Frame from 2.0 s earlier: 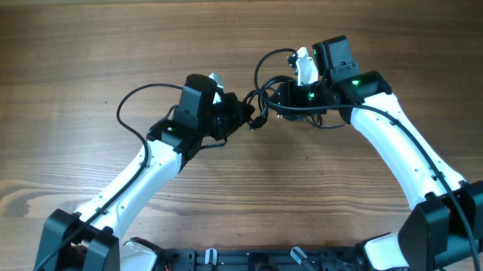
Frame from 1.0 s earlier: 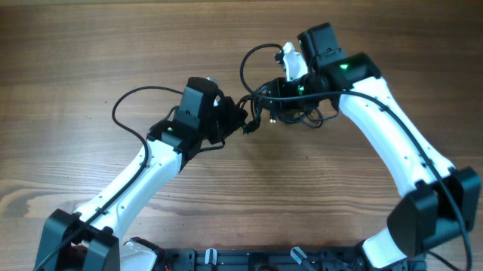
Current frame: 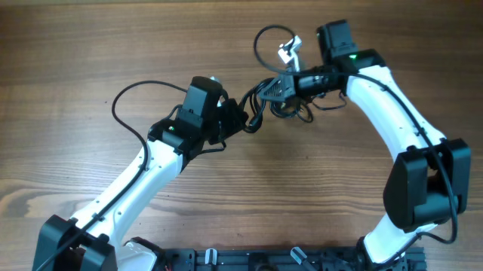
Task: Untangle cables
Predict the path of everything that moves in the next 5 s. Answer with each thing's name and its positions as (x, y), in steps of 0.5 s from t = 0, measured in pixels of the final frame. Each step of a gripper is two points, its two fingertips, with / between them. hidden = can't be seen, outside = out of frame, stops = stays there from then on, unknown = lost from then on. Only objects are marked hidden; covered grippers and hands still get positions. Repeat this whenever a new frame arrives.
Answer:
thin black cable: (256, 105) (257, 104) (256, 103) (255, 102) (256, 106) (244, 98) (231, 91) (226, 102) (229, 123) (251, 102) (248, 92)
coiled black USB cable: (287, 105) (285, 100) (283, 101) (282, 103) (287, 104) (275, 103) (263, 111) (264, 136) (270, 157) (284, 148) (284, 147)
robot's left gripper: (244, 118)/(244, 118) (250, 113)/(250, 113) (245, 107)/(245, 107) (251, 103)/(251, 103) (241, 114)/(241, 114) (231, 83)/(231, 83) (223, 93)/(224, 93) (188, 90)/(188, 90) (198, 128)/(200, 125) (153, 140)/(159, 127) (202, 134)/(230, 119)
robot's right gripper: (260, 96)/(261, 96) (280, 96)/(290, 98) (259, 91)/(272, 92) (260, 105)/(264, 105) (269, 97)/(270, 97) (270, 102)/(288, 103) (266, 97)/(275, 73) (261, 101)/(261, 101) (273, 111)/(274, 111) (293, 99)/(293, 99) (287, 76)/(319, 81)

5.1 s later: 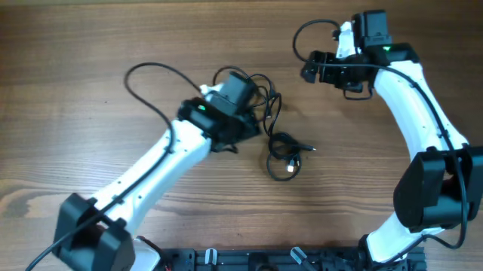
thin black cable: (246, 90) (244, 90) (232, 94) (221, 94) (220, 92) (215, 86) (202, 73) (197, 72) (196, 78) (197, 86) (201, 105)
coiled black USB cable: (284, 148) (285, 148) (263, 130) (249, 119) (248, 121) (243, 117) (232, 103) (228, 98) (227, 98) (228, 100) (233, 104)
robot's left gripper: (223, 134)/(250, 124) (256, 125)/(282, 124) (247, 106)/(248, 105) (223, 93)/(224, 92) (234, 96)/(235, 95) (206, 85)/(207, 84) (190, 52)/(191, 51) (198, 74)/(199, 73) (204, 83)/(204, 82) (213, 80)/(214, 79) (214, 109)/(214, 108)
robot's right gripper: (301, 73)/(333, 80) (302, 76)/(334, 82) (286, 83)/(311, 89) (278, 110)/(286, 98) (260, 111)/(260, 105) (262, 112)/(262, 111) (282, 105)/(283, 105) (260, 85)/(274, 86) (229, 99)/(244, 101) (237, 90)/(238, 90) (236, 82)/(237, 82)

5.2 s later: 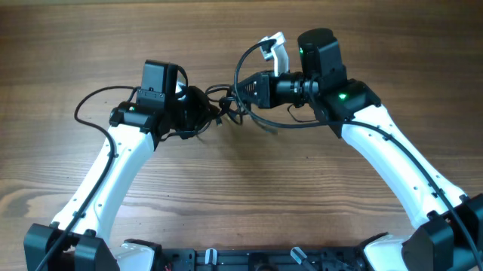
thin black cable: (203, 112) (211, 114) (214, 116) (210, 121) (210, 127) (217, 132) (215, 136) (213, 145) (215, 154) (224, 154) (240, 151)
coiled black USB cable: (235, 106) (247, 106) (256, 108) (261, 111) (265, 113) (268, 114) (270, 114) (265, 108) (260, 101) (264, 104) (271, 98)
robot's left gripper: (214, 114)/(215, 113) (203, 100)/(217, 98) (199, 149)/(225, 134) (228, 101)/(252, 112) (190, 146)/(217, 139) (233, 98)/(256, 111) (257, 96)/(258, 97) (251, 99)/(252, 100) (253, 98)/(253, 98) (262, 101)/(263, 101) (273, 96)/(273, 96)
robot's right gripper: (236, 86)/(237, 86) (253, 83)/(254, 83) (263, 89)/(264, 89) (267, 89)/(268, 89) (267, 92)/(269, 92) (268, 92)/(269, 92) (271, 86)/(272, 86) (313, 75)/(322, 75) (263, 87)/(274, 84) (277, 86)/(280, 86) (285, 82)/(287, 83)

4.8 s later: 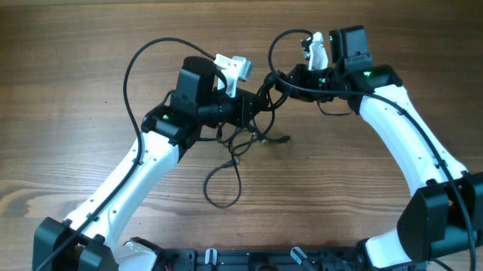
thin black cable: (232, 154) (248, 149) (248, 150) (244, 151) (241, 152) (239, 154) (246, 151) (238, 146) (233, 156) (230, 170) (230, 170)
coiled black USB cable: (269, 102) (272, 94) (271, 96) (269, 96) (267, 96) (266, 95) (267, 92) (258, 98) (256, 110) (257, 123) (257, 123)
robot's left gripper: (266, 103)/(266, 103) (263, 80)/(264, 80) (264, 101)/(264, 101) (244, 90)/(244, 90) (274, 96)/(274, 97) (252, 101)/(252, 101) (260, 92)/(260, 92) (230, 78)/(230, 78) (239, 118)/(241, 118) (225, 107)/(250, 112) (243, 98)/(260, 109)
robot's right gripper: (280, 85)/(282, 85) (280, 74)/(295, 79) (276, 76)/(277, 76) (279, 69)/(279, 69) (289, 72)/(289, 73) (289, 72)/(296, 72) (276, 78)/(277, 78) (275, 91)/(275, 91) (276, 99)/(285, 99) (278, 96)/(296, 98) (314, 73)/(328, 81)

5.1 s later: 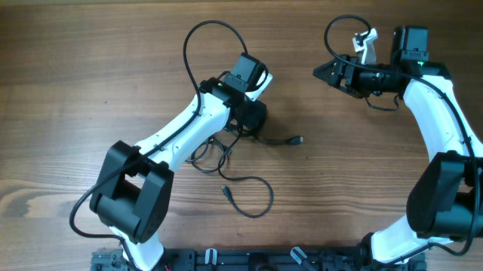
thin black cable: (230, 170) (229, 164) (257, 141) (248, 124) (232, 98) (222, 98) (222, 101) (218, 102) (215, 96) (198, 98) (165, 114)
coiled black USB cable: (257, 123) (258, 112) (271, 90) (273, 90) (298, 91) (291, 106) (289, 111) (287, 114) (290, 108) (300, 103) (243, 97)
robot's left gripper: (240, 102)/(257, 113) (247, 99)/(247, 99) (270, 81)/(270, 81) (238, 56)/(238, 56) (143, 54)/(143, 54) (105, 60)/(105, 60) (152, 60)/(152, 60) (135, 62)/(135, 62) (134, 67)/(134, 67) (65, 96)/(65, 96) (85, 89)/(85, 89)
robot's right gripper: (314, 73)/(328, 81) (301, 79)/(315, 84) (276, 84)/(289, 84) (282, 89)/(284, 90) (327, 89)/(329, 91) (320, 89)/(342, 98) (263, 96)/(282, 87) (245, 118)/(254, 97) (259, 97)/(265, 95) (373, 60)/(380, 67) (270, 81)/(283, 81)

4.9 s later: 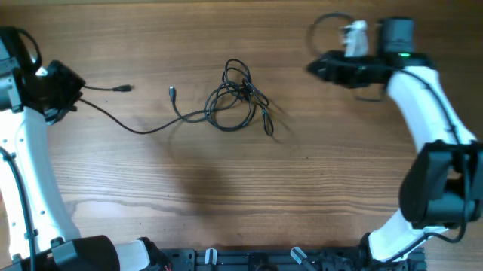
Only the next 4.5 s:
thin black cable: (162, 111) (177, 122) (183, 126) (184, 124) (205, 123) (208, 131) (210, 138) (209, 139) (201, 139) (198, 139)
coiled black USB cable: (243, 96) (243, 99) (241, 102) (241, 117) (382, 82) (332, 97) (288, 109) (269, 115) (265, 116) (265, 116)
robot's left gripper: (78, 90)/(78, 90) (155, 124)/(155, 124) (155, 125)/(155, 125) (155, 127)/(155, 127) (129, 131)/(129, 131) (149, 95)/(149, 95) (182, 125)/(182, 125) (168, 148)/(200, 135) (108, 105)/(144, 83) (104, 134)/(131, 105)
robot's right gripper: (302, 70)/(316, 74) (222, 89)/(238, 88) (200, 116)/(214, 119) (204, 115)/(204, 115) (377, 40)/(377, 41) (287, 77)/(292, 78) (250, 93)/(270, 94) (296, 81)/(326, 91) (211, 114)/(241, 106) (192, 130)/(216, 128)

